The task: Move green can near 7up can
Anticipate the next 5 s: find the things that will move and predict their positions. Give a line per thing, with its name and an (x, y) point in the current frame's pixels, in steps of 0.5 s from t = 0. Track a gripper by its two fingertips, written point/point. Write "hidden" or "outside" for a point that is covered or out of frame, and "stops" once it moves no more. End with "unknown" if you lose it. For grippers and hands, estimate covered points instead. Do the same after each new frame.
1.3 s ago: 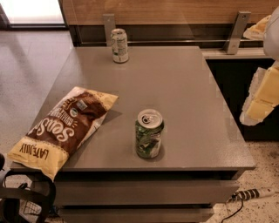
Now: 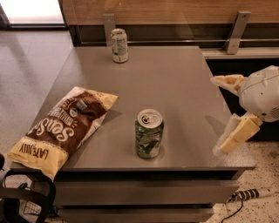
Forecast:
green soda can: (149, 134) (149, 134) (149, 134) (149, 134) (149, 134) (149, 134) (149, 133) (148, 133) (147, 133) (155, 125) (163, 117)
robot gripper: (211, 80)/(215, 153) (189, 84)/(193, 156) (167, 89)/(170, 159) (165, 91)/(167, 161) (166, 102)/(163, 171) (156, 103)/(151, 171) (148, 108)/(142, 161) (142, 115)/(136, 148) (139, 118)/(133, 143) (148, 111)/(141, 135) (156, 104)/(149, 126)

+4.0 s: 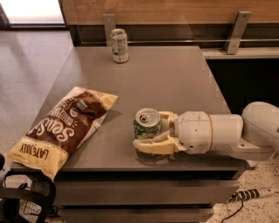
green soda can: (147, 133) (155, 125) (163, 117) (177, 101) (191, 64) (186, 41) (178, 34) (168, 35) (158, 35) (148, 39) (142, 45)
robot gripper: (139, 118)/(133, 143) (148, 111)/(141, 135) (156, 104)/(149, 126) (170, 89)/(163, 108) (184, 54)/(178, 70) (179, 32)/(173, 45) (171, 26)/(165, 36) (162, 28)/(156, 37) (152, 28)/(146, 37) (142, 32)/(137, 41) (137, 38)/(131, 47)

